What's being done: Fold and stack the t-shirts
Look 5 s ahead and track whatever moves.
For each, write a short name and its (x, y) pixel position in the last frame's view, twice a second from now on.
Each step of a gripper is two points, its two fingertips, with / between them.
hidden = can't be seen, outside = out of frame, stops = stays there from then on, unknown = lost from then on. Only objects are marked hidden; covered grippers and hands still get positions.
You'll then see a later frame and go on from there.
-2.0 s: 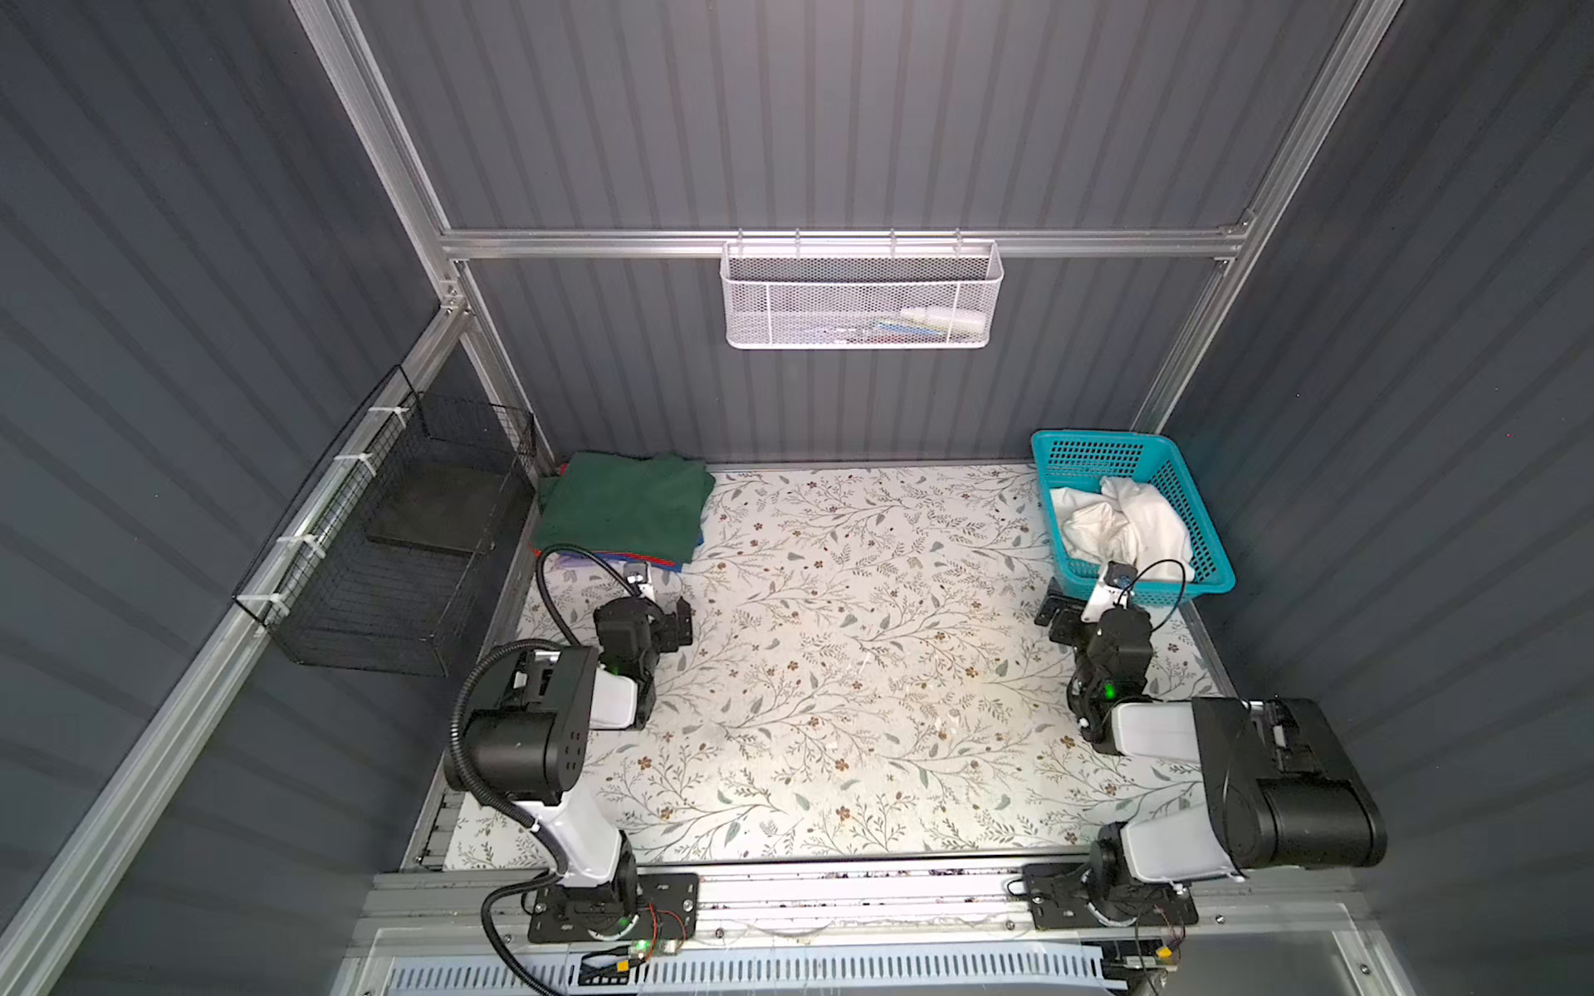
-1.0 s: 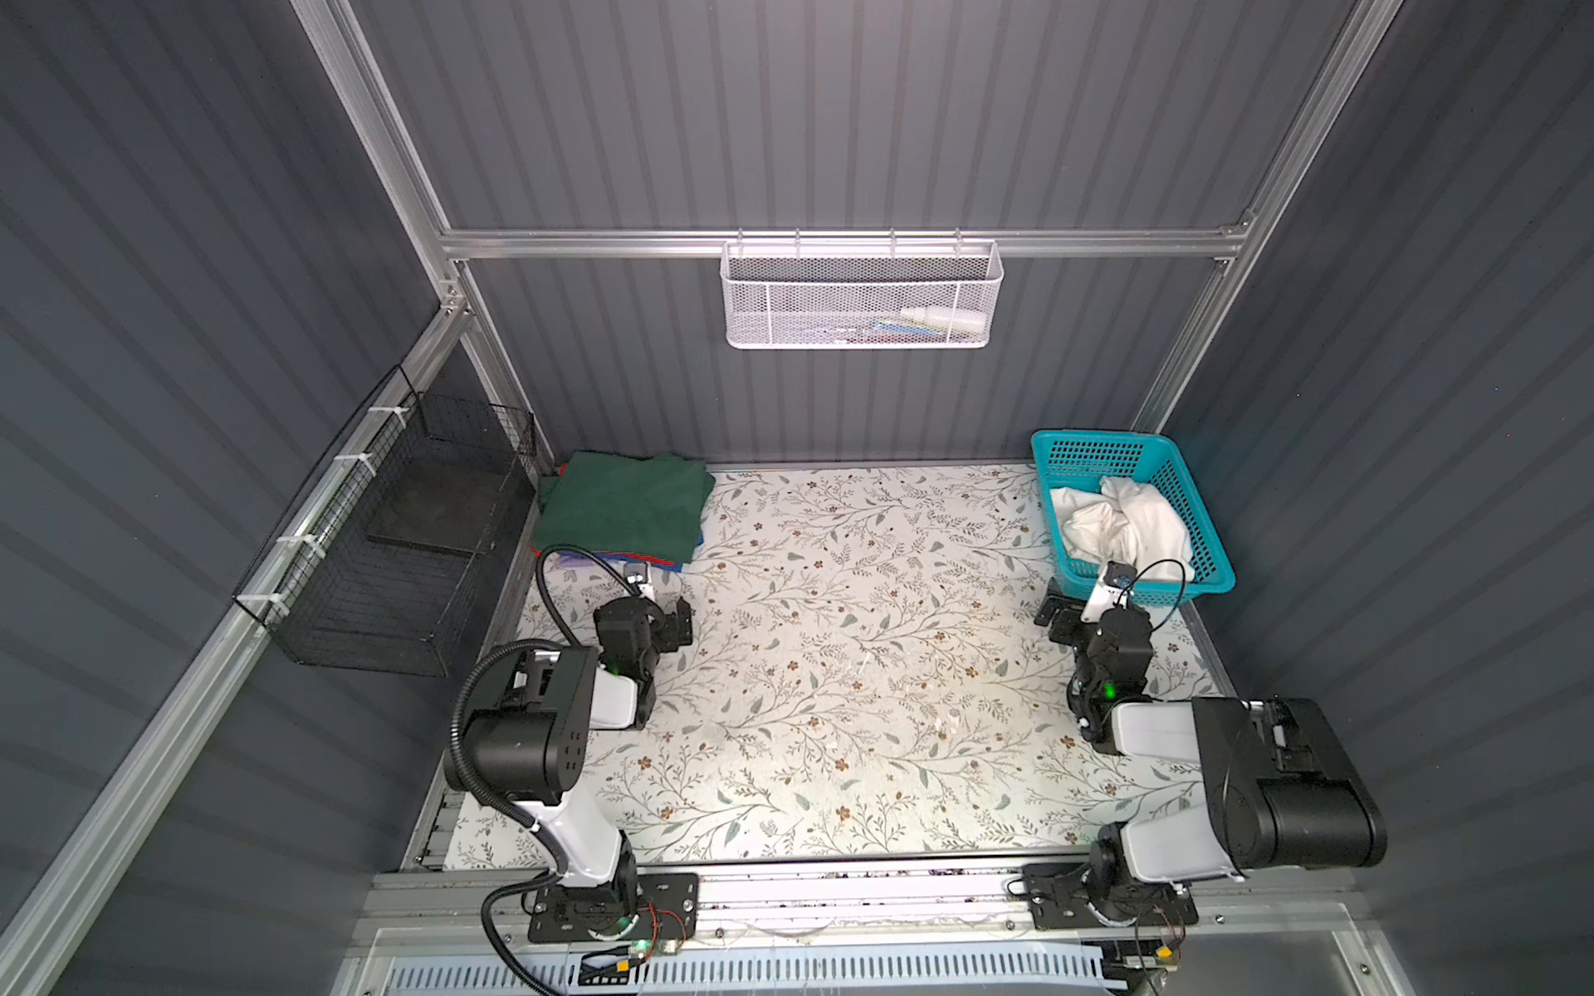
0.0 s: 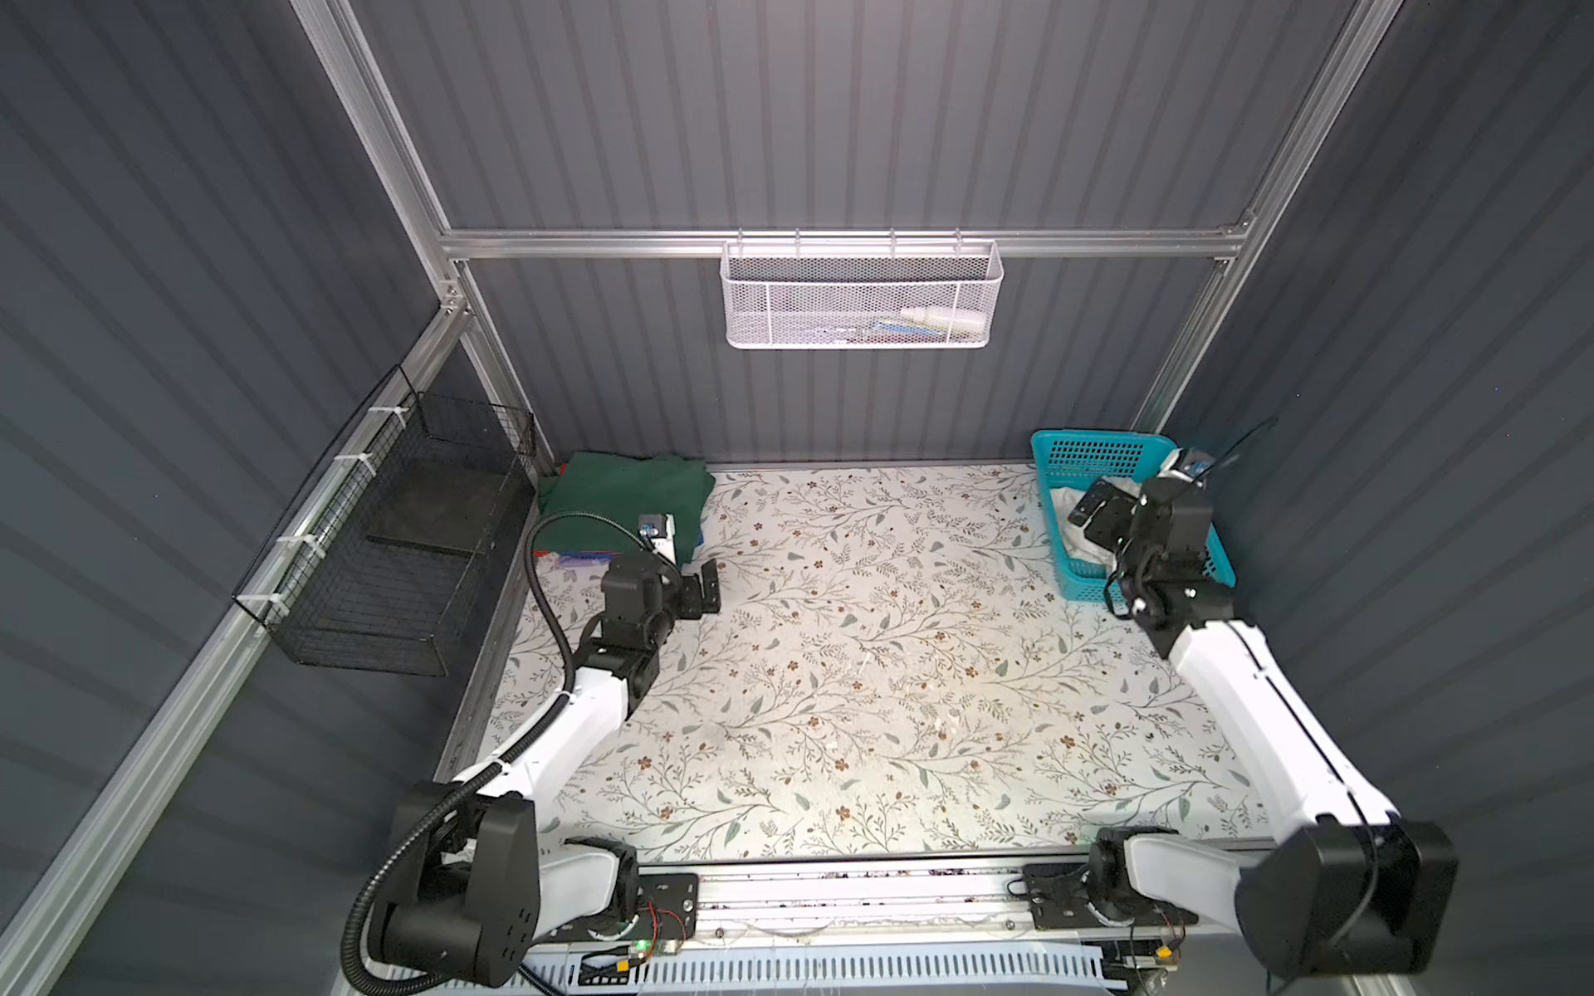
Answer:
white printed t-shirt: (1123, 528) (1123, 529) (1122, 531) (1099, 527) (1015, 544) (889, 610) (857, 637) (857, 637) (857, 637) (853, 635) (826, 629)
robot's left gripper: (652, 563)/(714, 564) (686, 575)/(742, 573) (691, 581)/(746, 578) (699, 580)/(752, 576) (711, 577)/(761, 575) (689, 574)/(743, 566) (678, 614)/(732, 600) (732, 693)/(778, 683) (752, 694)/(792, 681) (769, 673)/(771, 672) (718, 619)/(719, 619)
robot's right gripper: (1093, 487)/(1157, 520) (1110, 516)/(1164, 552) (1106, 533)/(1131, 546) (1101, 508)/(1104, 509) (1062, 458)/(1065, 458) (895, 497)/(910, 495) (908, 558)/(964, 568) (963, 683)/(1014, 702) (965, 690)/(1015, 712) (950, 680)/(999, 698) (928, 667)/(950, 671)

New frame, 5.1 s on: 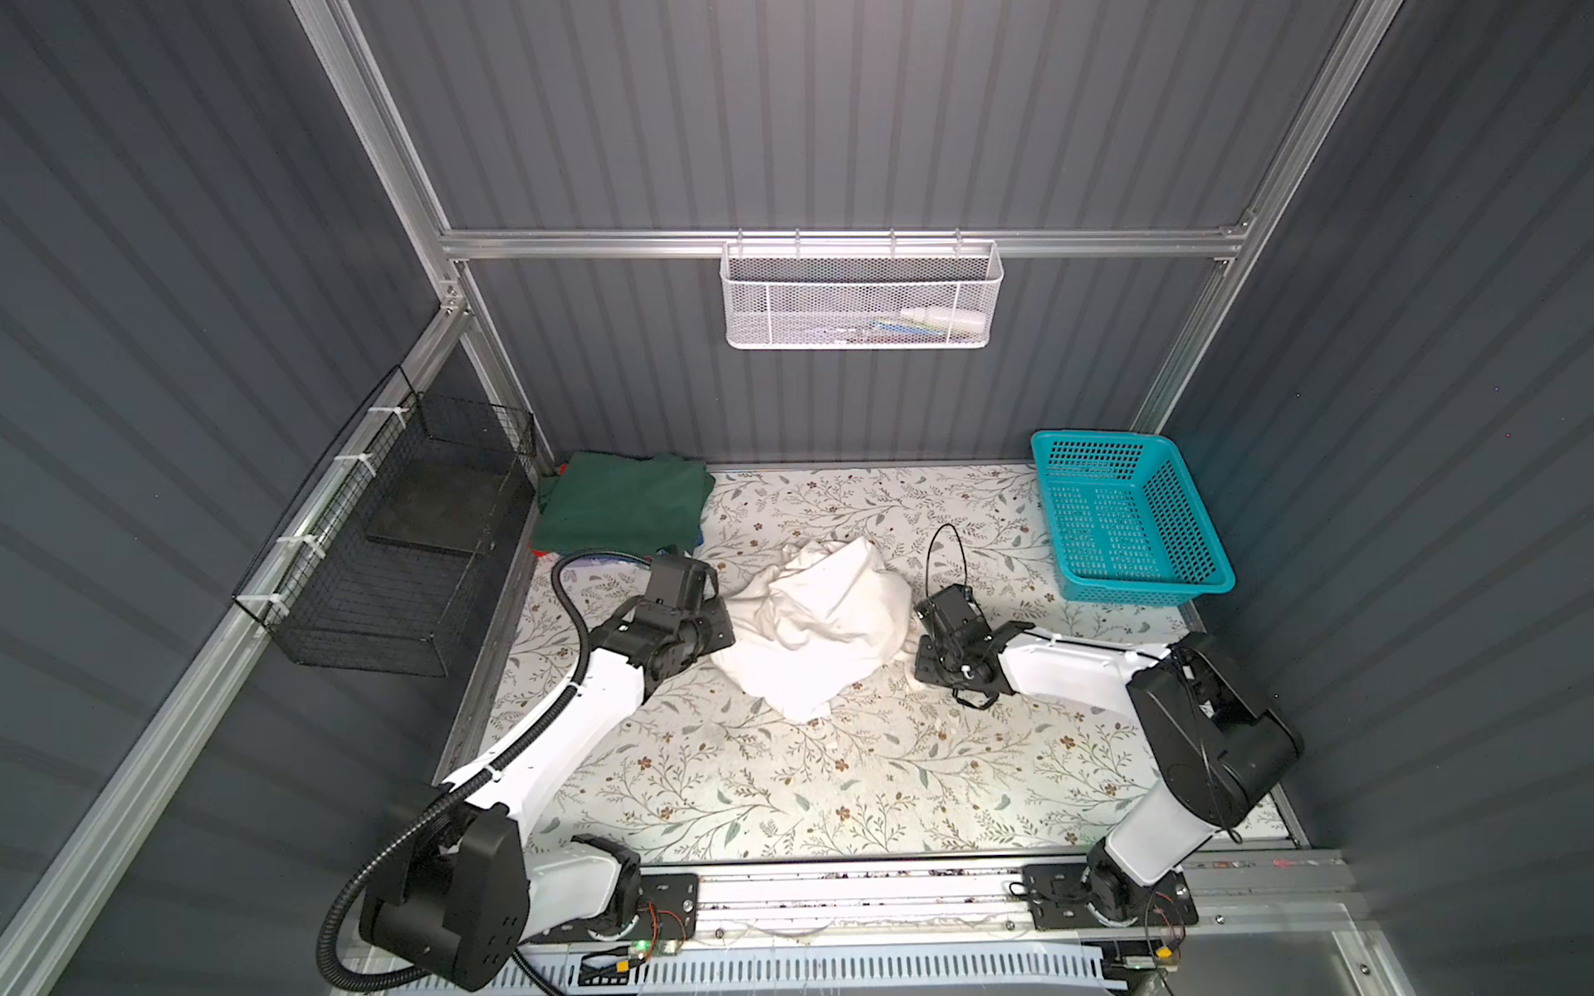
white printed t-shirt: (819, 627) (814, 637) (813, 629) (831, 549) (827, 608) (819, 681) (819, 677) stops
robot's left gripper: (713, 623)/(714, 623) (641, 574)/(643, 574) (652, 568)/(654, 568) (635, 485)/(636, 485) (544, 486)/(546, 486) (676, 542)/(677, 542) (668, 516)/(722, 503) (668, 603)/(717, 588) (694, 625)/(722, 614) (711, 601)/(713, 600) (715, 580)/(719, 579)
robot's right gripper: (932, 664)/(939, 665) (1011, 615)/(1013, 616) (1017, 603)/(1020, 603) (1056, 524)/(1059, 525) (1111, 565)/(1114, 566) (1018, 584)/(1021, 585) (964, 559)/(1015, 567) (973, 607)/(1014, 620) (959, 589)/(995, 600) stops

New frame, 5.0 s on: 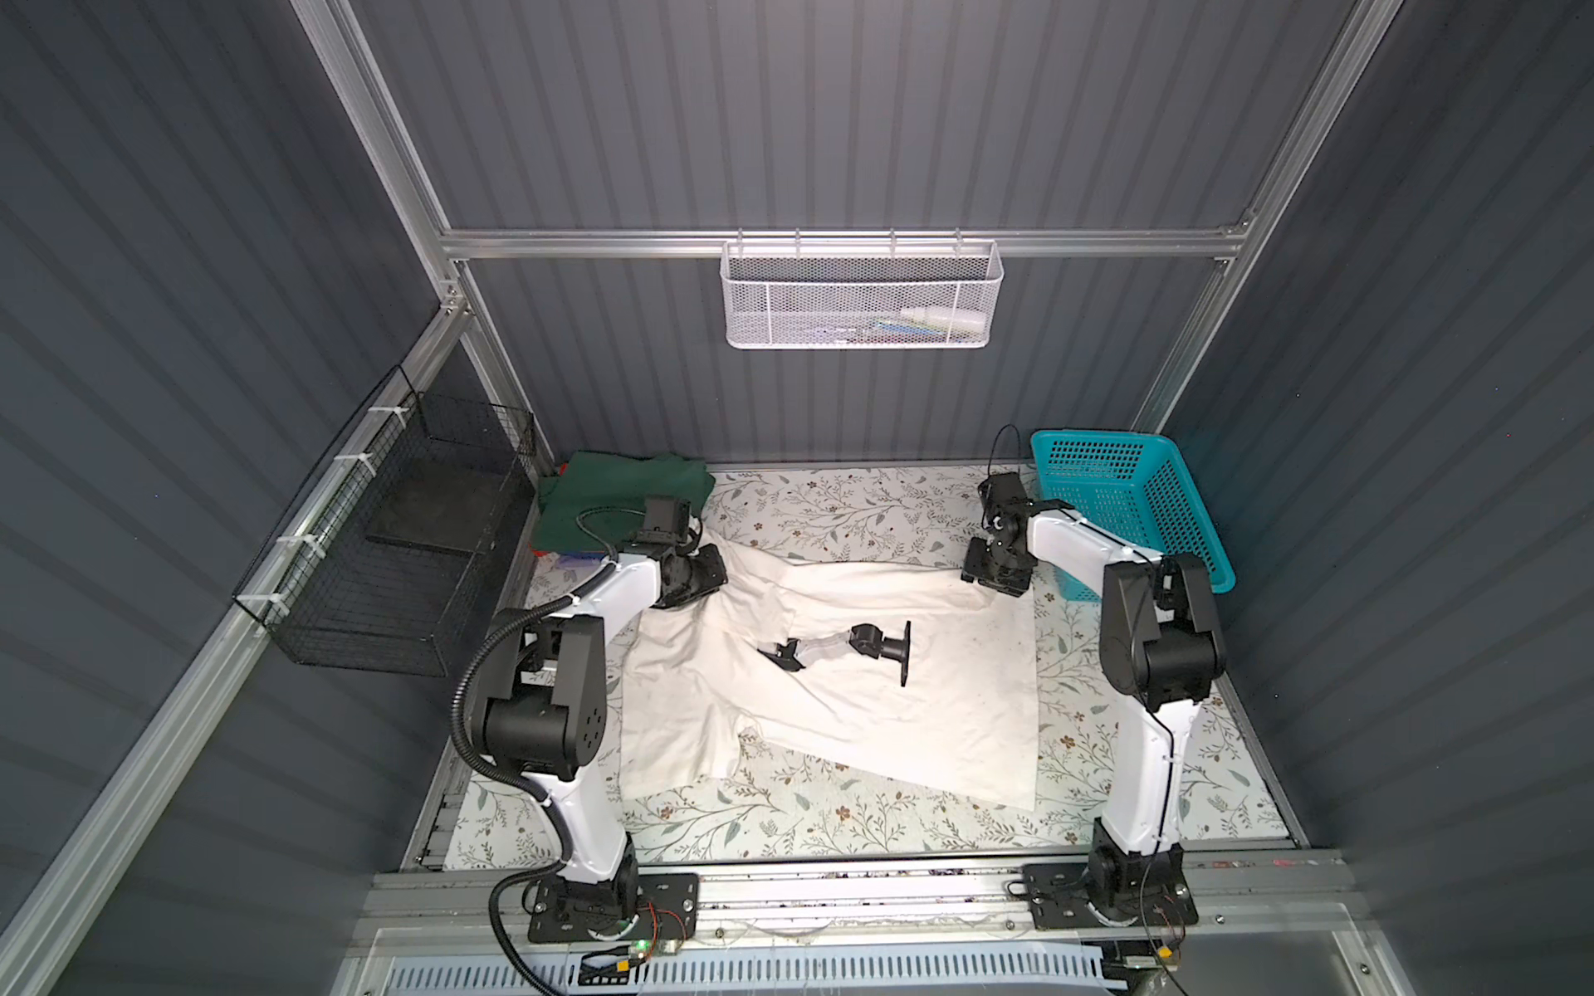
white printed t-shirt: (822, 667) (822, 667) (822, 667) (822, 663) (822, 650) (819, 632) (819, 640) stops
robot's left gripper: (715, 580)/(719, 579) (711, 585)/(722, 580) (715, 581)/(717, 581) (715, 529)/(715, 529) (712, 482)/(713, 482) (718, 465)/(719, 465) (710, 488)/(711, 487) (700, 532)/(701, 532) (696, 548)/(697, 547) stops
robot's right gripper: (966, 579)/(996, 588) (985, 576)/(986, 577) (991, 573)/(992, 573) (996, 562)/(998, 562) (993, 522)/(995, 522) (1003, 506)/(1004, 507) (1013, 538)/(1014, 538) (1015, 558)/(1016, 558) (1015, 566)/(1016, 566) (1011, 585)/(1018, 588) (1016, 594)/(1036, 603)

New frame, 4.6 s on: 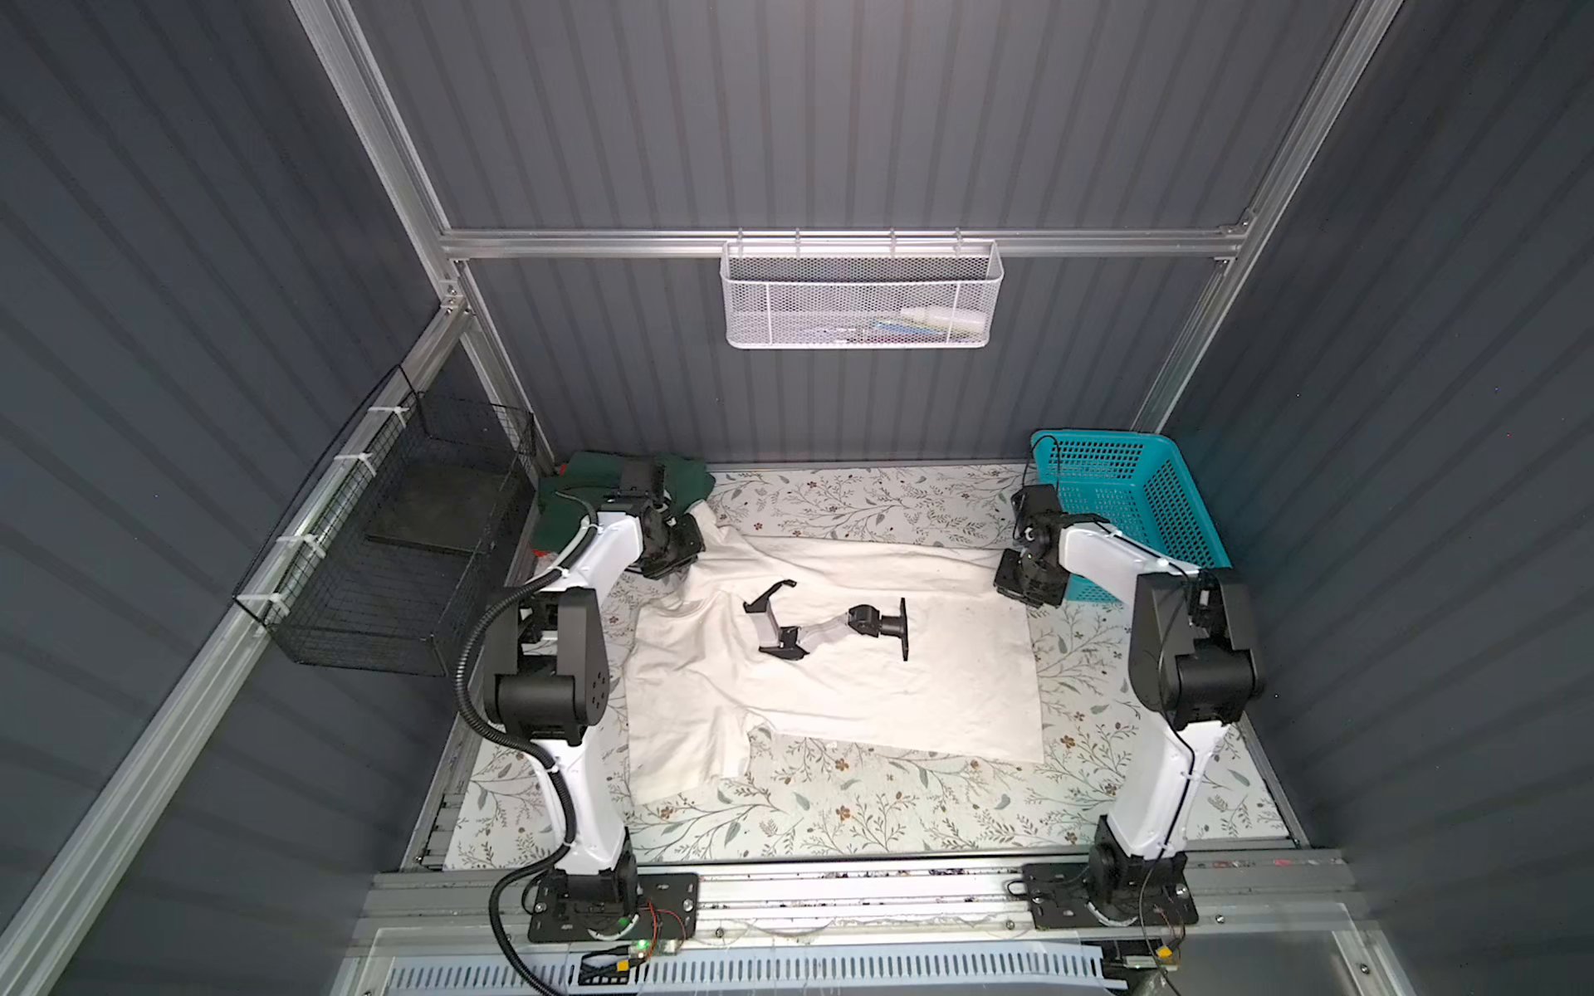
robot's left gripper: (693, 557)/(694, 557) (695, 563)/(695, 562) (694, 569)/(695, 569) (671, 585)/(701, 569) (628, 601)/(677, 576) (623, 628)/(661, 605) (634, 629)/(656, 615) (650, 625)/(651, 624) (647, 651)/(648, 650) (627, 650)/(659, 625) (641, 705)/(689, 676)
robot's right gripper: (1011, 595)/(1020, 598) (1011, 591)/(1034, 601) (1004, 594)/(1023, 602) (1017, 601)/(1025, 605) (1014, 625)/(1043, 640) (1015, 697)/(1044, 715) (1012, 697)/(1019, 701) (1020, 685)/(1022, 686) (1055, 688)/(1058, 689) (1051, 673)/(1091, 693) (1040, 732)/(1072, 754)

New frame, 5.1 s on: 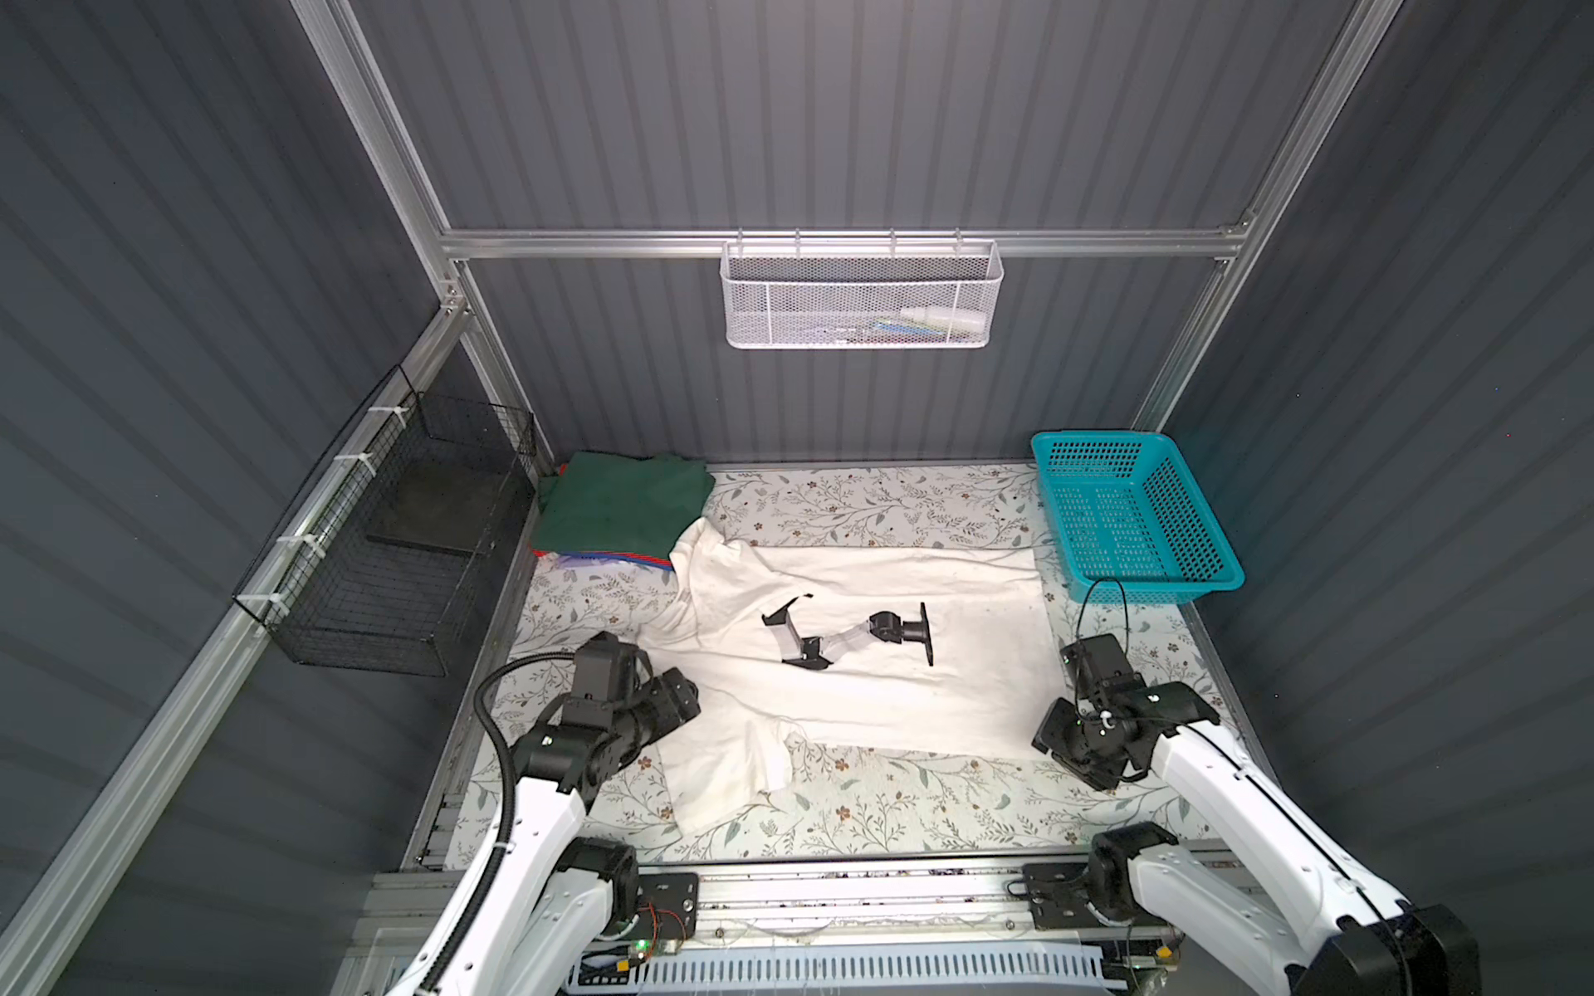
white printed t-shirt: (839, 660) (839, 660) (839, 660) (839, 658) (845, 650) (848, 631) (847, 617) stops
robot's left gripper: (648, 721)/(695, 691) (668, 779)/(705, 754) (678, 776)/(703, 758) (693, 761)/(694, 760) (702, 713)/(703, 712) (696, 658)/(697, 658) (698, 623)/(699, 622) (695, 607)/(696, 607) (644, 587)/(692, 561) (665, 625)/(703, 602) (667, 631)/(704, 606)
robot's right gripper: (1037, 743)/(1071, 767) (1046, 757)/(1075, 777) (1047, 756)/(1061, 764) (1056, 750)/(1058, 751) (1055, 727)/(1056, 728) (1040, 670)/(1041, 671) (1041, 645)/(1043, 646) (1036, 627)/(1038, 628) (997, 601)/(1038, 618) (820, 643)/(852, 647) (765, 609)/(787, 607)

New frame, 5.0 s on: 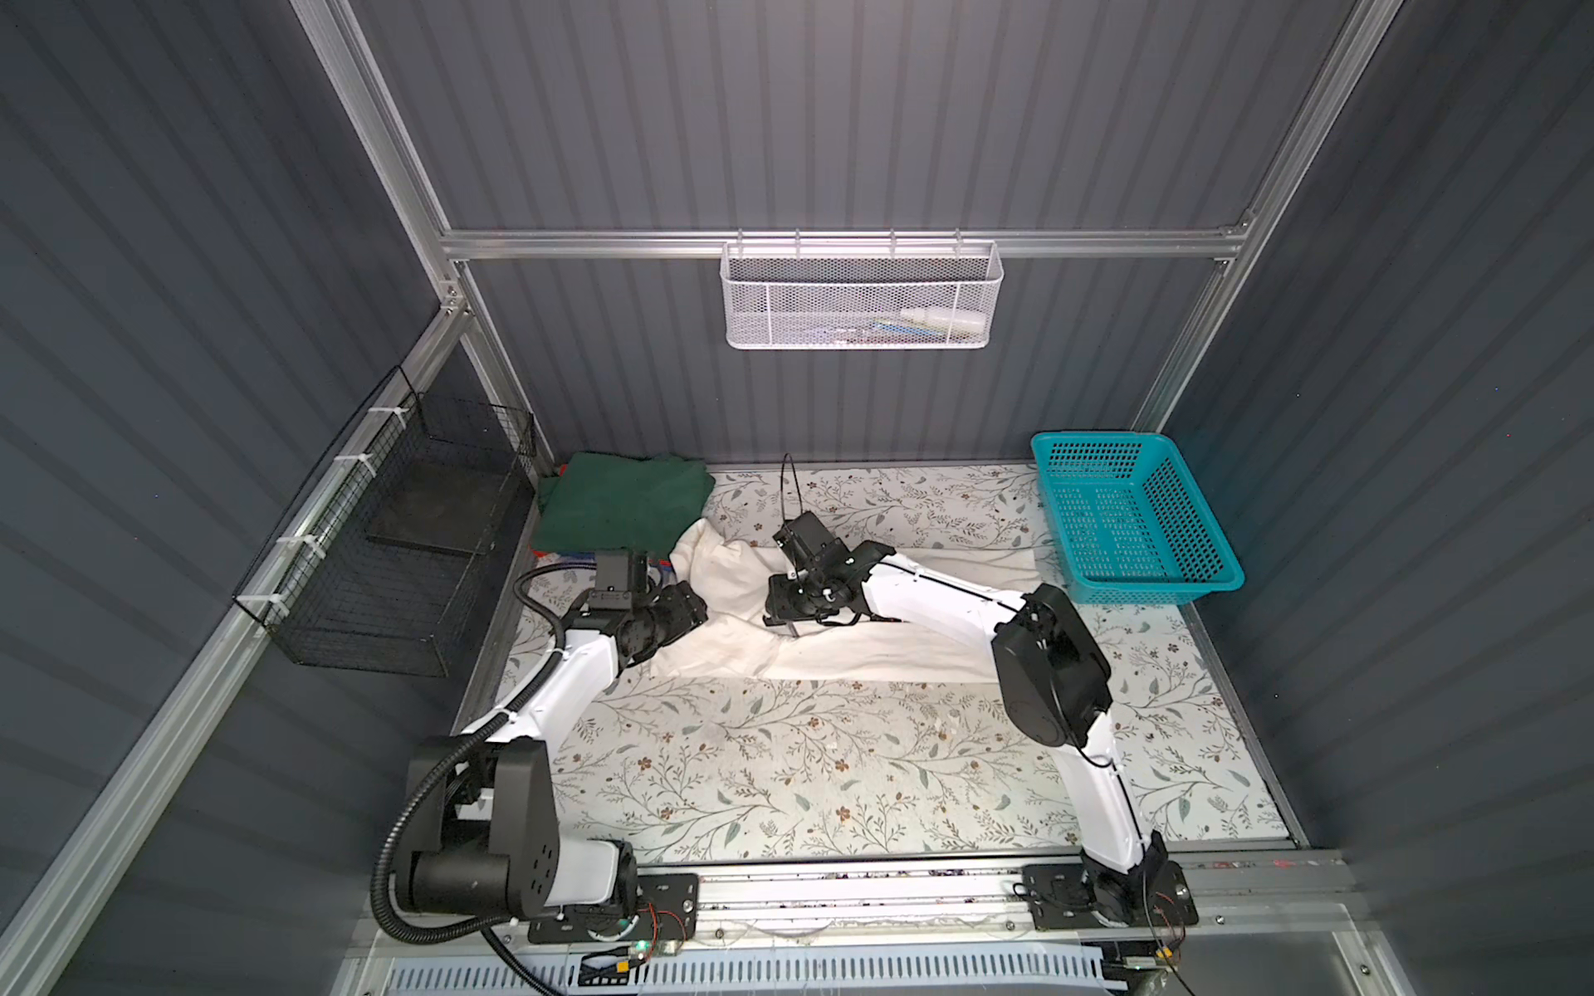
robot's left gripper: (666, 629)/(703, 605) (664, 613)/(700, 589) (668, 615)/(703, 590) (673, 616)/(707, 591) (677, 616)/(710, 592) (680, 615)/(713, 590) (687, 598)/(718, 574) (707, 586)/(718, 578) (713, 574)/(714, 574) (712, 569)/(713, 568) (701, 574)/(723, 557)
robot's right gripper: (764, 608)/(786, 607) (767, 615)/(788, 610) (762, 615)/(784, 609) (755, 611)/(775, 605) (762, 611)/(781, 605) (769, 609)/(778, 606) (774, 610)/(781, 607) (777, 607)/(784, 604) (791, 609)/(795, 607) (800, 619)/(805, 617) (790, 630)/(820, 621)

